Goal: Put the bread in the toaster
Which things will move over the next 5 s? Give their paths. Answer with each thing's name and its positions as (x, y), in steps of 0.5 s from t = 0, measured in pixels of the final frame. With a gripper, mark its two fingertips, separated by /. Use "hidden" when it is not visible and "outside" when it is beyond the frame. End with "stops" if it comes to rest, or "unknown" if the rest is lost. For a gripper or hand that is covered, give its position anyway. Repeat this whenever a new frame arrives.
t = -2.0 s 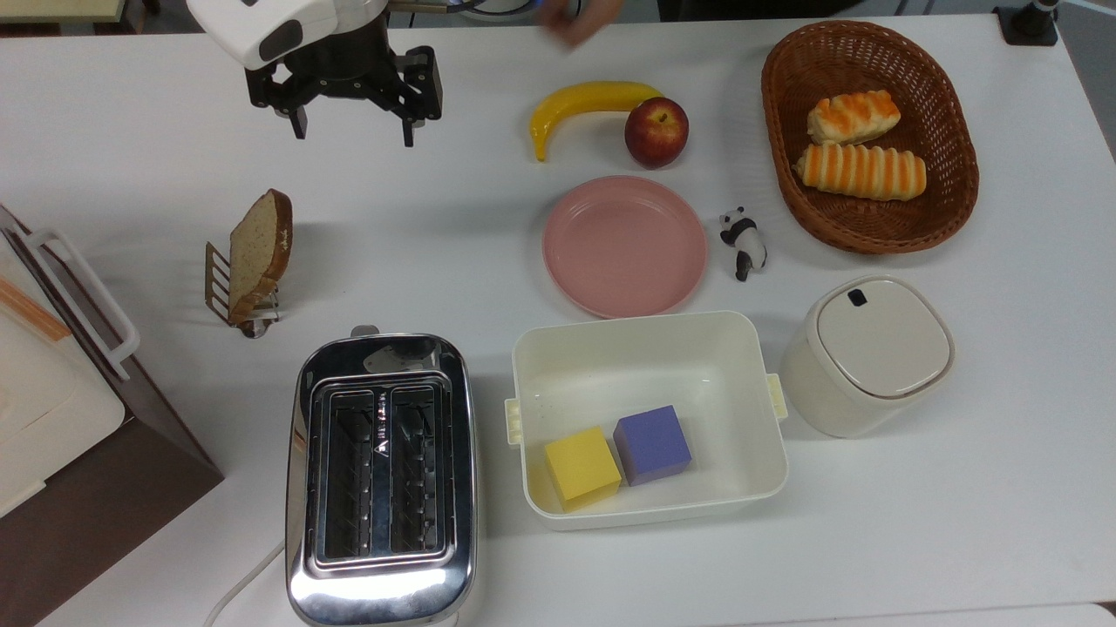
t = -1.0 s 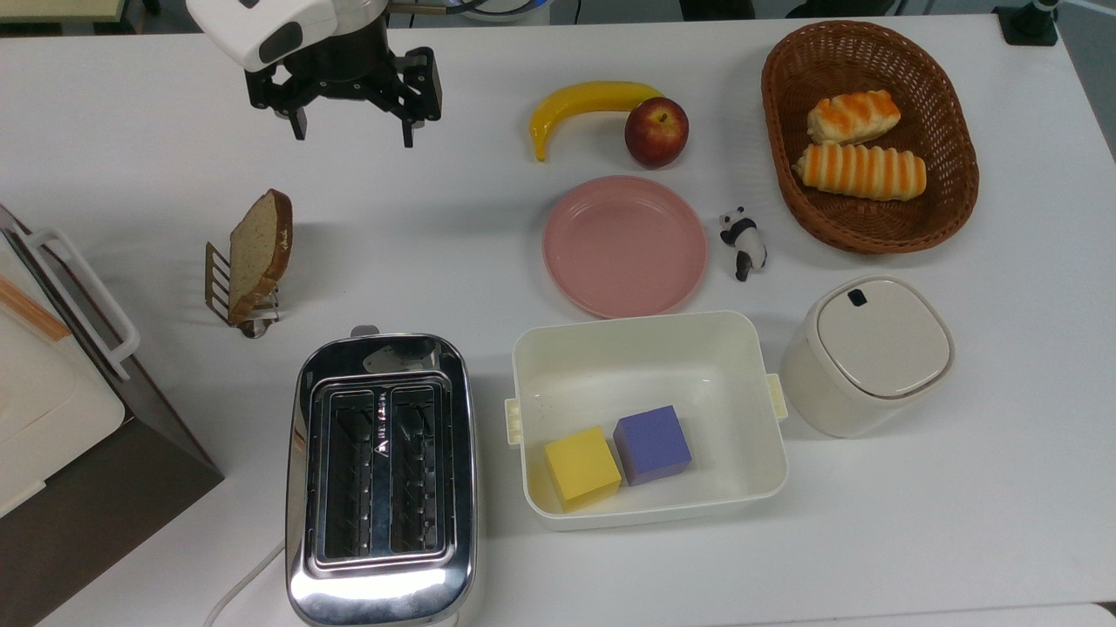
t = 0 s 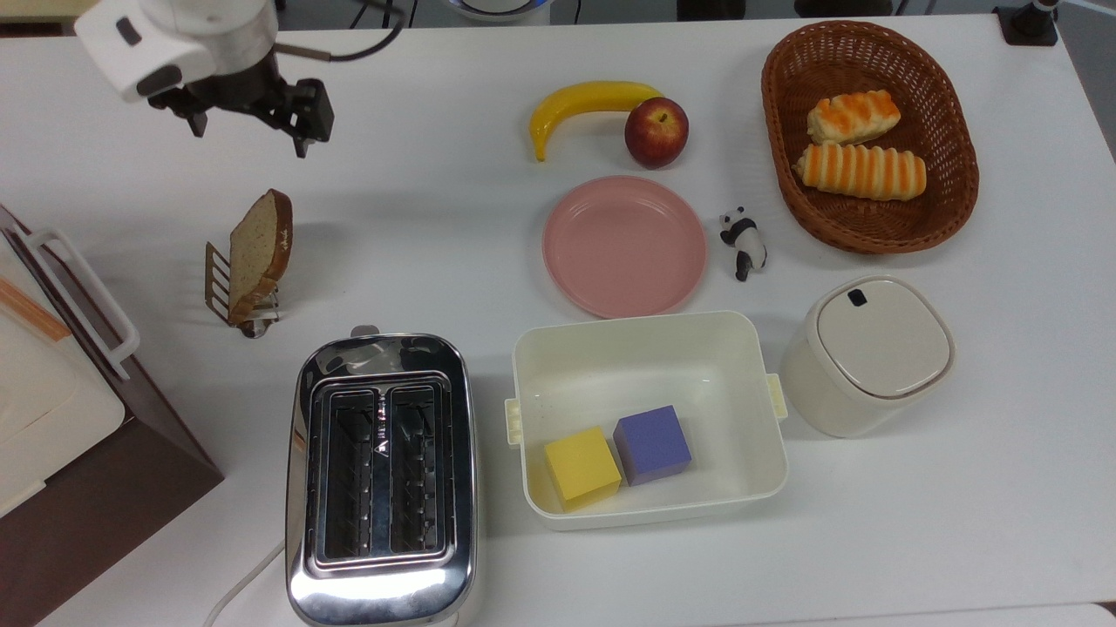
slice of bread: (260, 258) (260, 258) (260, 258) (260, 258) (260, 258) (257, 259) (243, 256) (205, 239) (194, 265) (249, 337) (296, 394)
gripper: (208, 130)/(302, 150) (224, 177)/(309, 194) (242, 193)/(316, 206) (249, 200)/(309, 209) (263, 205)/(302, 211) (280, 208)/(286, 209) (260, 203)/(266, 204) (232, 177)/(239, 178) (218, 189)/(225, 191) (276, 253)/(284, 253) (326, 303)/(334, 303)

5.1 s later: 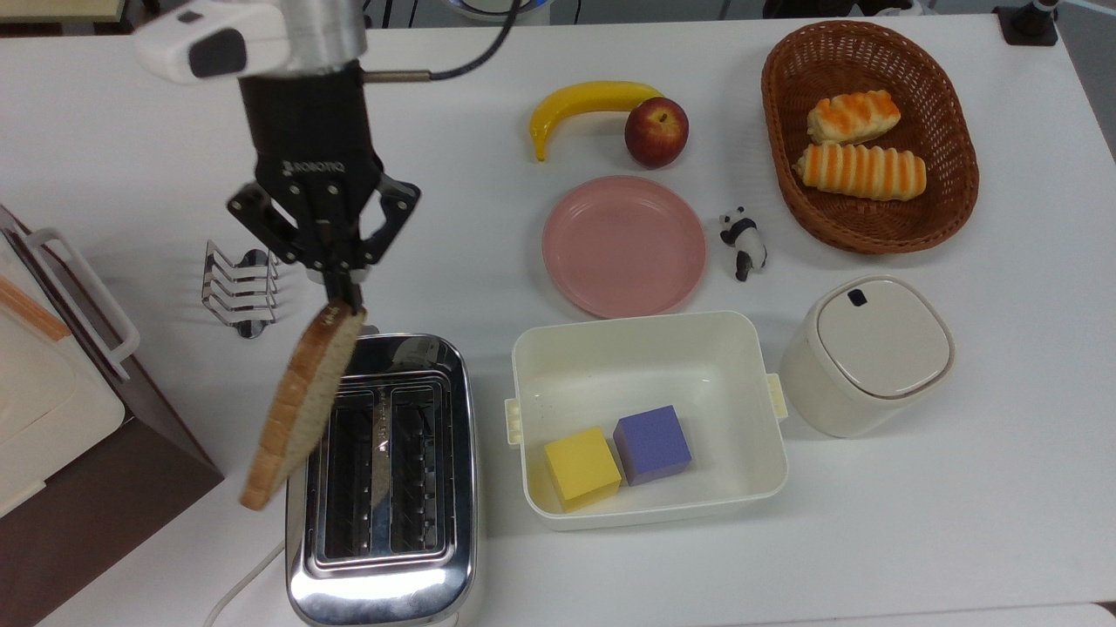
slice of bread: (303, 404) (355, 434) (352, 435) (328, 436) (336, 444) (349, 455) (349, 455) (341, 451) (327, 438) (332, 435) (349, 437)
gripper: (339, 310)/(347, 310) (399, 347)/(407, 347) (391, 349)/(398, 349) (342, 346)/(352, 346) (310, 341)/(367, 342) (303, 339)/(374, 340) (317, 355)/(395, 354) (356, 370)/(366, 370) (348, 356)/(356, 355) (351, 351)/(359, 351) (372, 353)/(379, 353)

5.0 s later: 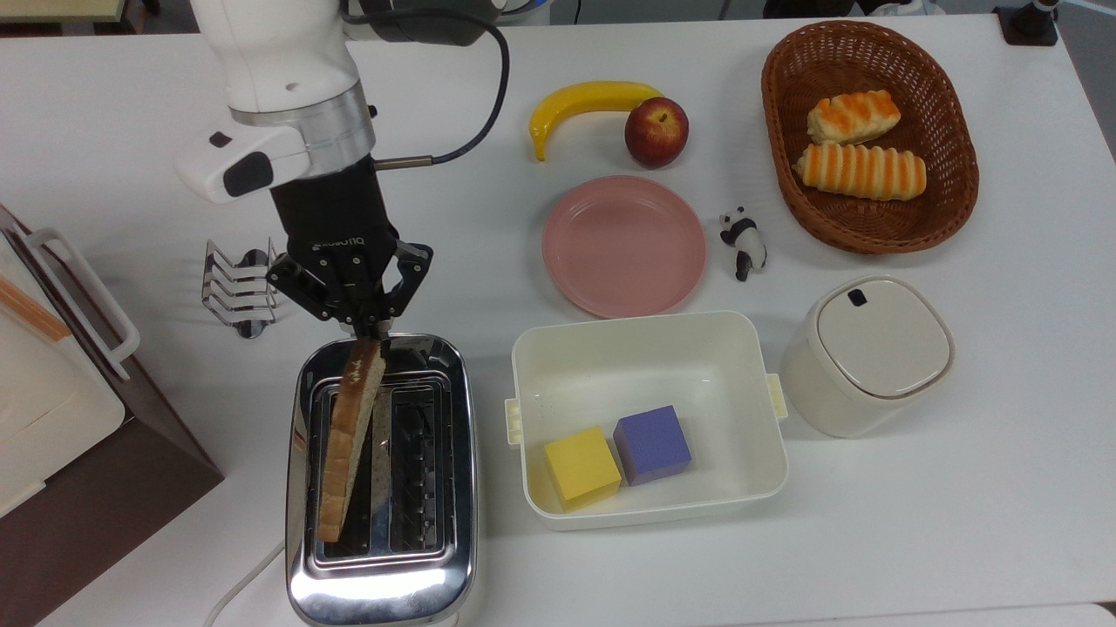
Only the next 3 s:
slice of bread: (351, 437) (364, 423) (363, 420) (368, 454) (364, 479) stops
gripper: (374, 353)/(381, 353) (387, 337)/(394, 336) (383, 336)/(392, 335) (343, 331)/(420, 326) (324, 320)/(425, 314) (302, 253)/(403, 247) (288, 169)/(386, 166)

